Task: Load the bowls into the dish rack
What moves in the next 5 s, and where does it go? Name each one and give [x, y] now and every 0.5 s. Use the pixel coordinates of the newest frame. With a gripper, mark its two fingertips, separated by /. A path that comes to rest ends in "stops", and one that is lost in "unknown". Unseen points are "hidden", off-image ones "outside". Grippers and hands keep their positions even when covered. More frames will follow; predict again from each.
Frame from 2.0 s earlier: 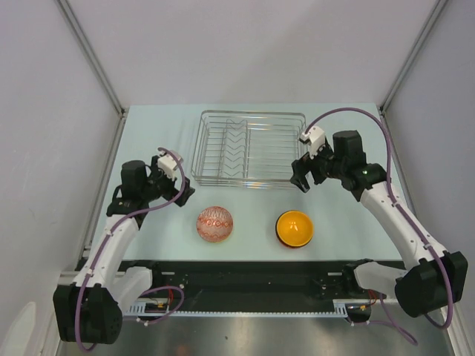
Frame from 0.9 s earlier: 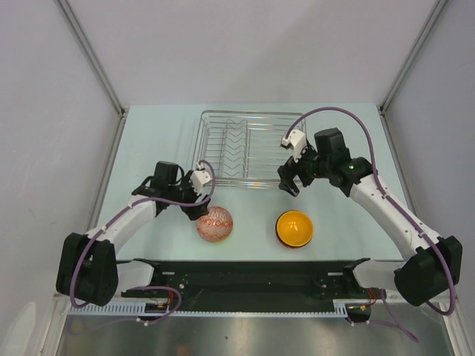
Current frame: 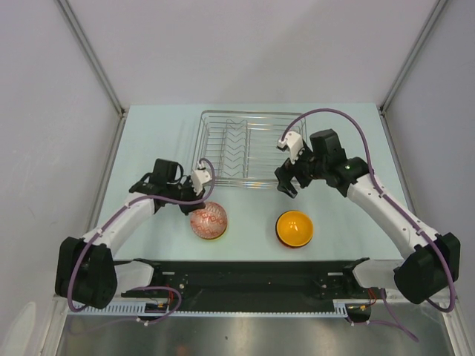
red and blue patterned bowl: [209, 220] [215, 207] [223, 194] [226, 189] [229, 187] [231, 186] [233, 185] [234, 183] [234, 184] [234, 179] [241, 160]
robot's left gripper: [205, 206]/[205, 206] [212, 192]/[212, 192] [223, 174]/[223, 174] [224, 171]/[224, 171] [227, 169]/[227, 169] [228, 168]/[228, 168] [230, 167]/[230, 167] [231, 166]/[231, 166] [229, 163]/[231, 169] [228, 160]/[232, 170] [204, 144]/[210, 153]
robot's right gripper: [278, 188]/[293, 168] [262, 179]/[275, 162] [243, 177]/[249, 168] [242, 182]/[244, 175] [236, 185]/[238, 182] [236, 186]/[236, 184] [240, 180]/[240, 181] [242, 179]/[240, 180] [241, 180]/[240, 181] [241, 176]/[241, 177] [243, 159]/[251, 154]

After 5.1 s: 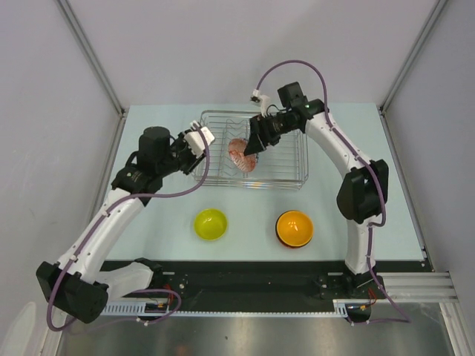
red and blue patterned bowl: [243, 155] [248, 138] hidden hidden hidden hidden hidden hidden hidden hidden [235, 128]
robot's left gripper: [198, 147]/[204, 155] [187, 165]/[193, 172] [188, 174]/[193, 180] [187, 178]/[192, 184] [186, 179]/[191, 184] [186, 179]/[190, 184] [185, 179]/[190, 184] [185, 180]/[190, 185] [186, 180]/[190, 185] [184, 178]/[192, 187] [185, 181]/[200, 202]
robot's right gripper: [244, 154]/[253, 149] [247, 143]/[256, 129] [247, 135]/[253, 117] [242, 135]/[246, 117] [239, 133]/[242, 115] [237, 137]/[239, 120] [236, 137]/[237, 120] [236, 140]/[237, 122] [234, 140]/[236, 120] [232, 137]/[234, 114] [250, 125]/[262, 101]

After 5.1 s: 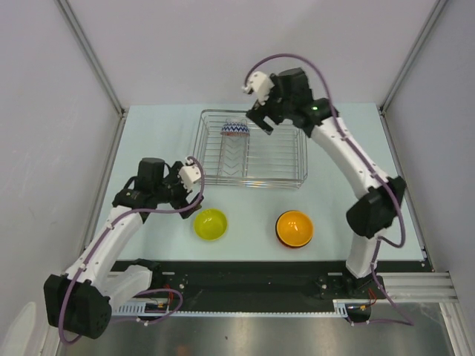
lime green bowl: [210, 224] [209, 224] [206, 225] [204, 229] [215, 199] [225, 180] [229, 168] [230, 165] stops
robot's left gripper: [187, 185]/[200, 205] [191, 206]/[200, 222] [196, 219]/[199, 225] [202, 222]/[202, 222] [216, 174]/[216, 174] [223, 167]/[223, 167] [227, 155]/[227, 155] [228, 154]/[228, 154] stops
robot's right gripper: [258, 123]/[273, 99] [279, 153]/[296, 135] [278, 156]/[295, 138] [272, 164]/[287, 147] [254, 168]/[264, 163] [247, 149]/[250, 154] [240, 158]/[244, 163] [239, 162]/[242, 166] stops

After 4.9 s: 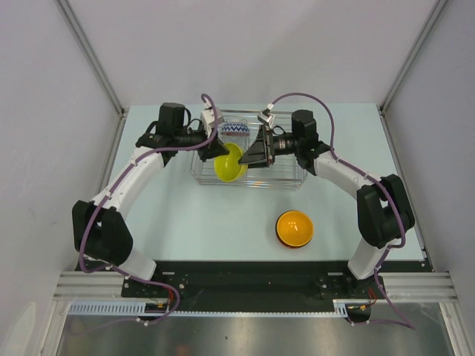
lime green bowl: [231, 162] [229, 162] [230, 165] [231, 164] [237, 150] [242, 147] hidden hidden hidden hidden hidden
robot's left gripper: [230, 152]/[230, 152] [228, 148]/[231, 155] [227, 145]/[232, 156] [213, 132]/[220, 145] [184, 141]/[195, 151] [174, 157]/[185, 166] [170, 164]/[181, 173] [168, 166]/[180, 174] stops
robot's right gripper: [238, 162]/[240, 166] [238, 161]/[240, 166] [238, 164]/[240, 168] [238, 163]/[242, 166] [239, 154]/[247, 152] [242, 155]/[250, 143] [240, 156]/[244, 138] [238, 154]/[241, 136] [237, 158]/[239, 141] [236, 162]/[237, 146] [235, 164]/[236, 147]

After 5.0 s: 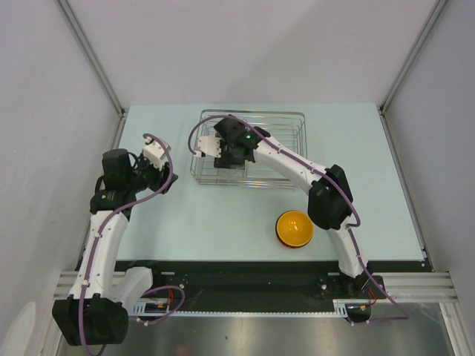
orange bowl: [295, 228] [295, 228] [295, 228] [295, 228] [295, 228] [295, 228] [295, 229] [294, 219] [291, 201] [286, 181] [285, 168]
robot's left gripper: [166, 168]/[177, 176] [166, 168]/[177, 176] [165, 167]/[180, 178] [191, 164]/[205, 185] [239, 170]/[246, 195] [243, 176]/[249, 200] [243, 175]/[249, 199] [243, 173]/[249, 198] [252, 164]/[259, 187] [255, 158]/[265, 177] [258, 154]/[270, 172]
robot's right gripper: [235, 163]/[236, 147] [234, 169]/[234, 145] [238, 160]/[240, 135] [291, 168]/[307, 147] [301, 208]/[312, 193] [301, 218]/[306, 209] [302, 216]/[303, 215] [303, 210]/[303, 210] [300, 186]/[300, 186] [294, 170]/[294, 170] [299, 154]/[299, 154]

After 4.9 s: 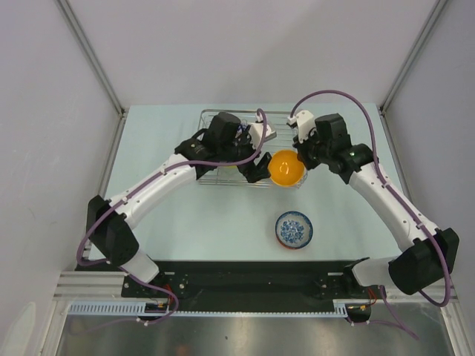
orange bowl: [286, 168] [283, 166] [278, 163] [273, 165] [272, 170] [268, 166] [268, 164] [269, 163] [269, 161] [269, 159] [269, 157]
robot's left gripper: [259, 157]/[270, 175] [257, 150]/[270, 166] [264, 155]/[265, 156] [263, 154]/[263, 155] [263, 157]/[263, 158] [257, 150]/[258, 150] [261, 152]/[262, 152] [263, 150]/[263, 150] [263, 147]/[263, 147] [263, 145]/[263, 145] [264, 141]/[264, 141]
robot's right gripper: [299, 157]/[299, 157] [296, 155]/[296, 155] [293, 155]/[293, 155] [289, 157]/[290, 156] [278, 157]/[296, 144] [286, 149]/[295, 146] [286, 153]/[287, 155] [286, 157]/[284, 159] [284, 159]/[282, 162] [281, 162]/[280, 164] [281, 156]/[281, 159]

